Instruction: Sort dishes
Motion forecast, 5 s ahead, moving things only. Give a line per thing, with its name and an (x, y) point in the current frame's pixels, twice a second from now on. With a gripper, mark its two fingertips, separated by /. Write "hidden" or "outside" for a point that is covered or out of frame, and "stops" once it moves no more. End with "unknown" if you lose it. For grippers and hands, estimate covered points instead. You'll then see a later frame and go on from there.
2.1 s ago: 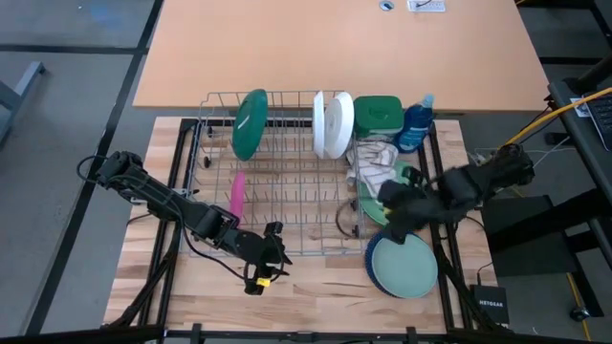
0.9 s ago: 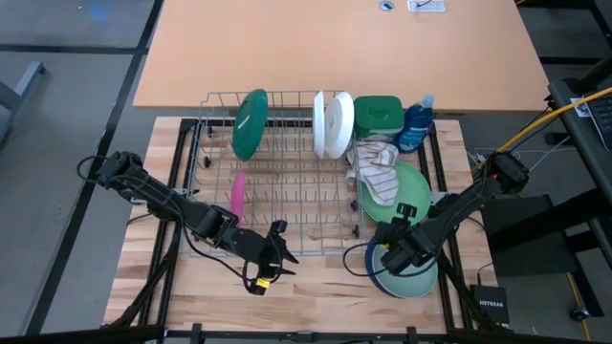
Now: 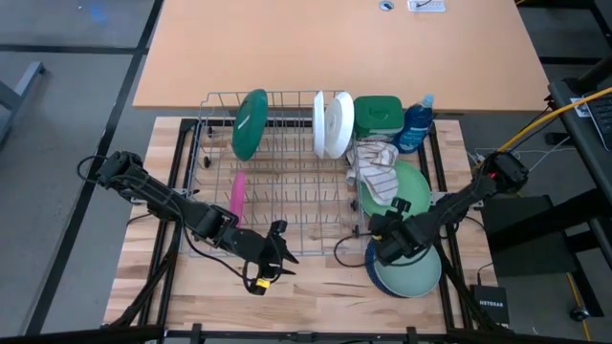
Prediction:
light green plate: (395, 194) (395, 194) (395, 194) (397, 194) (399, 192) (400, 188) (401, 184) (394, 170) (382, 149) (373, 112) (357, 85)
robot's left gripper: (298, 264)/(296, 273) (298, 264)/(296, 273) (298, 264)/(296, 273) (298, 264)/(296, 273) (298, 264)/(296, 273) (299, 263)/(296, 272) (299, 263)/(296, 272) (299, 263)/(296, 272) (301, 258)/(299, 268) (314, 213)/(317, 223) (307, 172)/(312, 182)
robot's right gripper: (379, 225)/(382, 219) (377, 226)/(379, 220) (380, 225)/(382, 218) (382, 224)/(383, 222) (383, 228)/(383, 227) (389, 227)/(389, 227) (397, 223)/(398, 222) (392, 225)/(392, 224) (381, 209)/(381, 208) (372, 138)/(372, 137) (351, 122)/(352, 121)

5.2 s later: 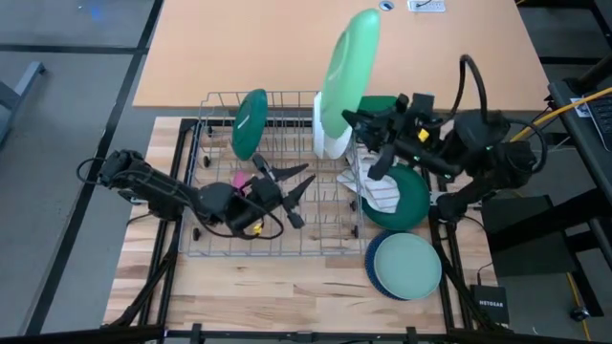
light green plate: (350, 74) (328, 88) (317, 127) (305, 167) (294, 187) (286, 200) (281, 202) (277, 197) (272, 188) (269, 180) (267, 174)
robot's left gripper: (309, 166)/(315, 175) (305, 152)/(313, 162) (258, 144)/(269, 159) (228, 171)/(229, 191) (228, 175)/(229, 196) (227, 193)/(225, 216) (230, 173)/(234, 194) (230, 167)/(234, 187) (233, 159)/(237, 178) (225, 151)/(233, 170) (221, 139)/(231, 158)
robot's right gripper: (343, 113)/(344, 112) (329, 120)/(329, 119) (352, 170)/(351, 168) (368, 222)/(367, 221) (362, 240)/(361, 239) (357, 244)/(356, 243) (355, 228)/(354, 226) (344, 236)/(342, 234) (327, 230)/(326, 229) stops

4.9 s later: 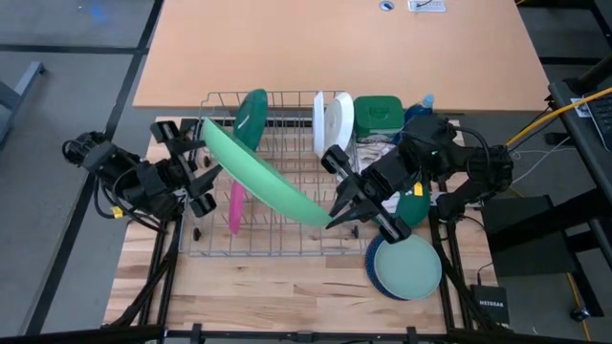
light green plate: (267, 174) (267, 176) (267, 170) (268, 159) (279, 126) (290, 93) (288, 88) (281, 99) (267, 105) (254, 106) (253, 110)
robot's left gripper: (221, 139)/(231, 158) (221, 138)/(231, 157) (221, 139)/(231, 158) (222, 140)/(232, 159) (225, 143)/(234, 162) (247, 172)/(251, 190) (247, 186)/(249, 201) (248, 197)/(251, 211) (249, 204)/(252, 218) stops
robot's right gripper: (326, 226)/(325, 225) (320, 226)/(319, 225) (313, 221)/(312, 219) (302, 205)/(302, 204) (295, 178)/(295, 177) (293, 113)/(293, 112) (283, 82)/(283, 82) (273, 85)/(273, 85) (258, 94)/(259, 94) (251, 92)/(252, 93) (248, 99)/(249, 99)

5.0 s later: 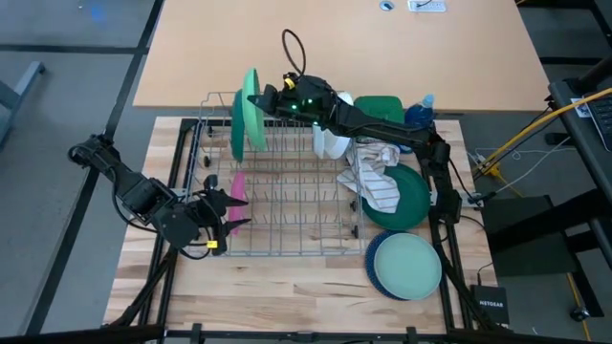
light green plate: (253, 110) (257, 113) (260, 116) (264, 119) (269, 122) (274, 124) stops
robot's right gripper: (248, 99)/(249, 99) (249, 103)/(249, 104) (253, 105)/(254, 106) (258, 114)/(261, 115) (262, 114)/(268, 116) (273, 114)/(279, 115) (278, 108)/(284, 108) (280, 105)/(286, 106) (280, 109)/(286, 109) (286, 103)/(292, 103) (286, 111)/(292, 111)

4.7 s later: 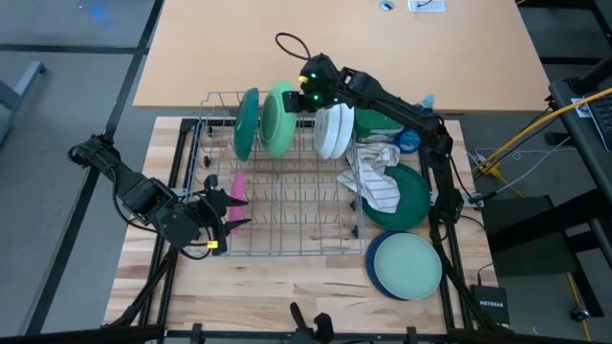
robot's right gripper: (287, 106)/(293, 106) (291, 117)/(298, 117) (292, 110)/(299, 111) (285, 106)/(291, 107) (288, 100)/(295, 100) (312, 88)/(319, 87) (337, 169)/(341, 161) (355, 226)/(357, 216) (374, 229)/(377, 220) (384, 239)/(387, 230) (376, 242)/(380, 234)

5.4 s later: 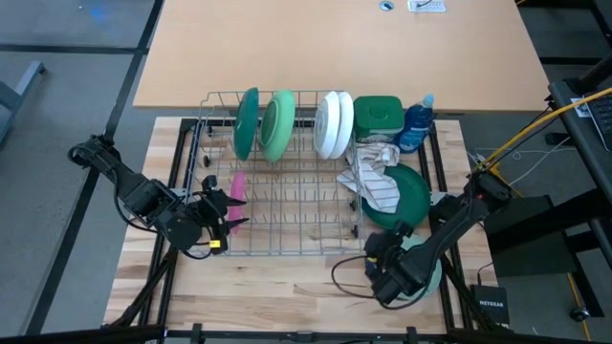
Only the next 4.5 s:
dark green plate: (395, 197) (395, 197) (394, 196) (394, 196) (394, 196) (396, 199) (398, 202) (401, 208) (406, 219) (409, 225)
pale teal plate: (407, 266) (407, 266) (407, 266) (407, 266) (407, 266) (407, 267) (407, 269) (407, 271) (409, 277) (410, 282)
robot's right gripper: (375, 245)/(380, 237) (376, 236)/(381, 230) (375, 223)/(381, 217) (374, 224)/(379, 219) (376, 223)/(378, 221) (377, 223)/(377, 223) (381, 229)/(382, 229) (388, 239)/(388, 239) (392, 253)/(392, 253) (400, 256)/(400, 256)

